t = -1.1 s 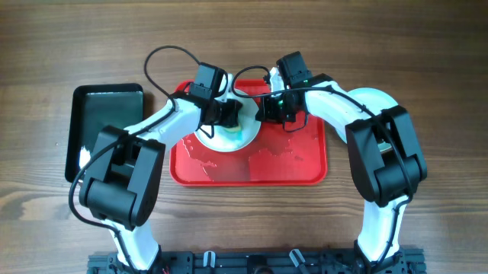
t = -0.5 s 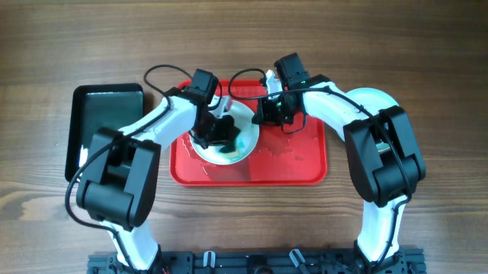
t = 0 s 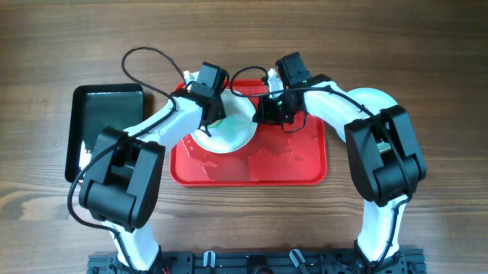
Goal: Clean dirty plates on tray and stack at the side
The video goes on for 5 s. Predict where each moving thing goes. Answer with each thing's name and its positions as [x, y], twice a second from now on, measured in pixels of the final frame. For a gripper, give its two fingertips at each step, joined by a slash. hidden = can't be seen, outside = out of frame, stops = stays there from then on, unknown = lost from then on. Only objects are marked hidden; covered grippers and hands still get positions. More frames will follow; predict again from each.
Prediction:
white plate: [224, 122] [223, 129] [223, 126] [223, 124] [231, 119] [244, 112] [255, 102] [259, 88] [262, 74] [265, 76] [246, 119]
green and yellow sponge: [215, 118] [236, 141] [235, 132] [234, 124] [214, 120] [181, 119] [161, 118] [161, 118] [161, 118] [161, 118] [131, 116]
robot's left gripper: [208, 113]/[208, 113] [241, 139]/[241, 140] [198, 121]/[198, 121] [244, 133]/[244, 133] [191, 113]/[191, 113] [164, 111]/[164, 111] [155, 112]/[156, 112] [156, 111]/[156, 111] [156, 111]/[156, 111] [156, 111]/[156, 111] [126, 109]/[126, 109]
robot's right gripper: [254, 121]/[255, 121] [254, 123]/[254, 123] [252, 123]/[252, 123] [254, 122]/[254, 122] [254, 122]/[254, 122] [266, 114]/[266, 115] [283, 94]/[283, 93] [274, 84]/[274, 84] [275, 66]/[275, 66] [275, 66]/[275, 66] [265, 97]/[265, 97]

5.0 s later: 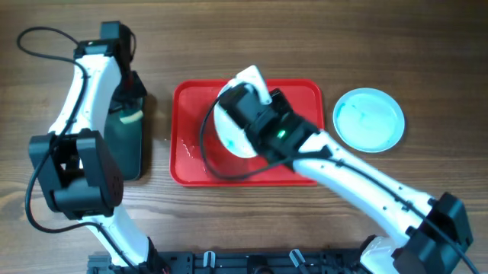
white plate: [246, 119] [253, 106] [315, 99] [373, 119] [369, 119] stops
green and yellow sponge: [131, 116] [120, 139] [116, 133] stops
robot's left gripper: [126, 109]/[126, 109] [108, 139]/[134, 130] [103, 109]/[140, 98] [118, 107]/[155, 97] [118, 107]/[155, 97] [118, 107]/[155, 97] [119, 107]/[155, 97] [119, 107]/[155, 97] [114, 106]/[152, 97] [83, 90]/[128, 77] [119, 134]/[161, 133]
robot's right gripper: [265, 97]/[265, 97] [287, 88]/[287, 88] [370, 99]/[370, 99] [406, 125]/[416, 133] [376, 114]/[409, 134] [368, 129]/[419, 117] [334, 146]/[376, 130] [327, 152]/[367, 136] stops

